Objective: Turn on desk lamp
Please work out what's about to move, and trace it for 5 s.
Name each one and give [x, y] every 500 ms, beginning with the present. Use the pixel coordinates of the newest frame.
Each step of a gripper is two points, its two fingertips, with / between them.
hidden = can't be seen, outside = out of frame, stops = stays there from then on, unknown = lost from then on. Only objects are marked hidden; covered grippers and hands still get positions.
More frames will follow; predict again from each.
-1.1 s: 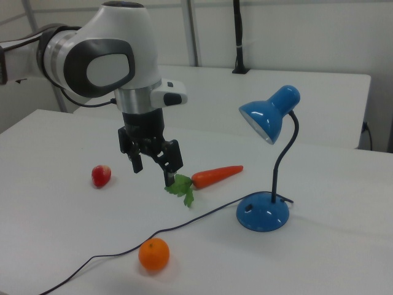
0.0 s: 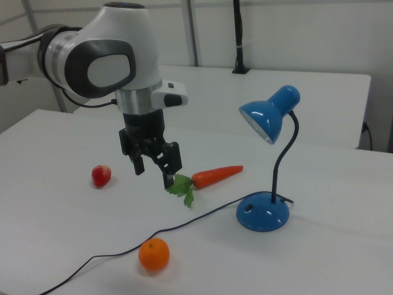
black two-finger gripper: [140, 174]/[168, 187] [172, 178]/[192, 187] [204, 182]/[216, 188] [229, 186]/[236, 190] [236, 194]/[244, 197] [240, 200]/[248, 201] [242, 203]/[250, 203] [242, 204]/[251, 204] [242, 204]/[251, 205] stops

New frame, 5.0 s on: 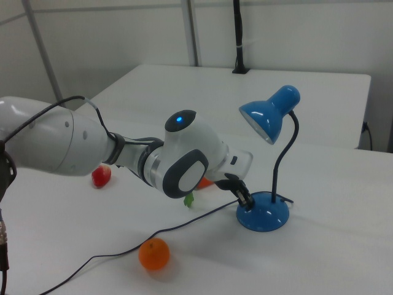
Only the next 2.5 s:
black two-finger gripper: [244, 206]/[252, 207] [242, 205]/[250, 205] [240, 204]/[249, 204] [217, 196]/[230, 198] [181, 184]/[201, 191] [145, 172]/[171, 184]

